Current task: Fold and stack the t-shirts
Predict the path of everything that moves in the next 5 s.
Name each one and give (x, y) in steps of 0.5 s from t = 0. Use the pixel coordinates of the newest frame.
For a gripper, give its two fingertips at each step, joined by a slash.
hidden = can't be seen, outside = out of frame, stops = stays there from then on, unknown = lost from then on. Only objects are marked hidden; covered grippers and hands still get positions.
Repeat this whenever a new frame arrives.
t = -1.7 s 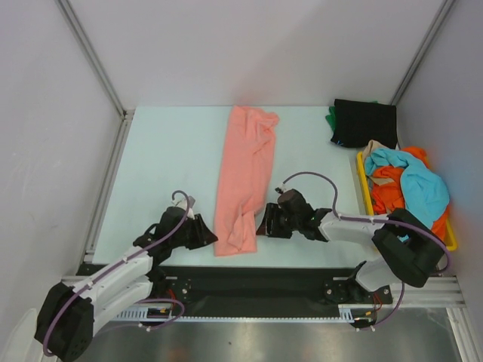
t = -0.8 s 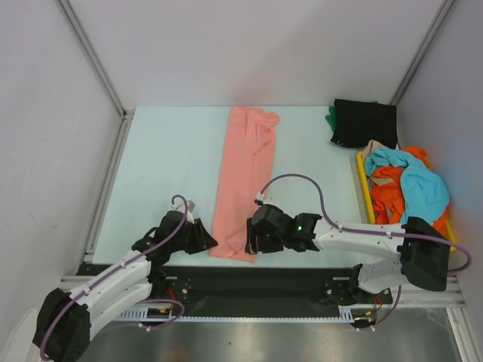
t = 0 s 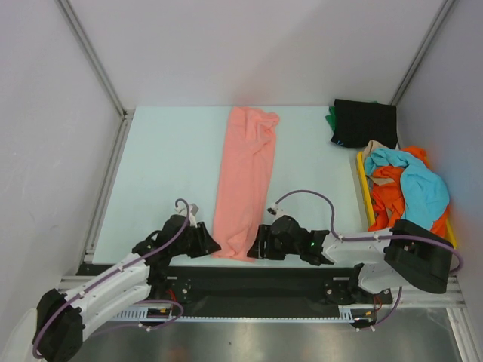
salmon pink t-shirt: (244, 181) (246, 188) (247, 178) (248, 168) (248, 165) stops
robot's left gripper: (213, 249)/(220, 247) (220, 256)/(221, 256) (227, 239)/(228, 239) (228, 181)/(229, 181) (228, 172)/(229, 172) (215, 156)/(224, 154) (213, 185)/(224, 182) (212, 198)/(222, 197) (209, 207)/(224, 204) (215, 213)/(227, 210) (220, 210)/(228, 208)
robot's right gripper: (248, 255)/(260, 255) (258, 262)/(258, 262) (273, 238)/(273, 238) (275, 182)/(275, 182) (270, 172)/(270, 172) (268, 151)/(284, 155) (250, 173)/(265, 174) (244, 153)/(257, 154) (260, 164)/(277, 165) (265, 205)/(279, 207) (263, 207)/(272, 209)

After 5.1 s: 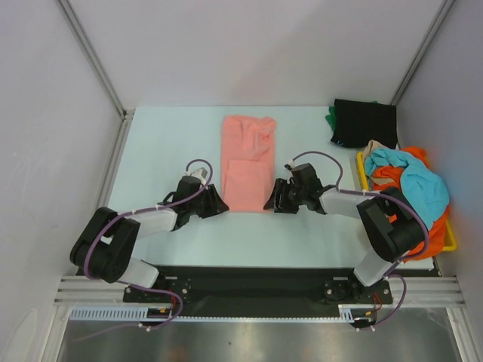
salmon pink t-shirt: (248, 164) (248, 164) (248, 164) (246, 173) (249, 192) (250, 185) (249, 183) (249, 179) (248, 173) stops
robot's left gripper: (220, 210)/(228, 208) (221, 210)/(227, 208) (225, 209)/(225, 209) (225, 215)/(225, 215) (223, 237)/(223, 237) (224, 199)/(224, 199) (221, 170)/(221, 170) (223, 146)/(223, 146) (212, 148)/(226, 142) (217, 166)/(235, 161) (222, 192)/(238, 188)
robot's right gripper: (265, 207)/(274, 210) (265, 208)/(270, 209) (268, 209)/(268, 209) (271, 209)/(271, 209) (277, 235)/(277, 235) (283, 192)/(283, 192) (276, 170)/(276, 170) (274, 150)/(274, 150) (270, 146)/(284, 150) (254, 171)/(268, 172) (262, 187)/(272, 190)

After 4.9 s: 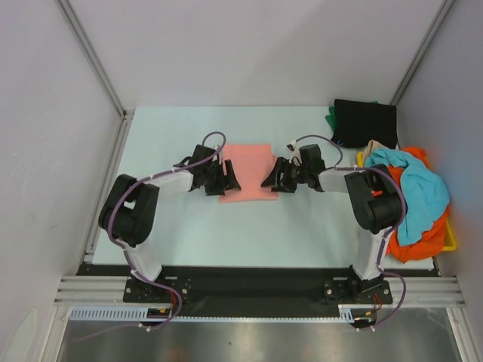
salmon pink t-shirt: (248, 173) (248, 173) (248, 173) (248, 173) (261, 166) (295, 149) (333, 124) (352, 102) (358, 109) (366, 117) (367, 118)
robot's left gripper: (224, 193)/(240, 188) (196, 167)/(218, 165) (174, 197)/(199, 198) (174, 196)/(198, 196) (173, 196)/(197, 196) (175, 196)/(199, 197) (179, 197)/(202, 198) (180, 199)/(204, 199) stops
robot's right gripper: (262, 186)/(271, 190) (271, 173)/(287, 177) (270, 155)/(284, 161) (258, 163)/(264, 165) (273, 162)/(273, 162) (312, 135)/(312, 135) (345, 106)/(345, 106) (365, 89)/(365, 89) (371, 97)/(371, 97) (380, 117)/(402, 122) (390, 83)/(413, 94)

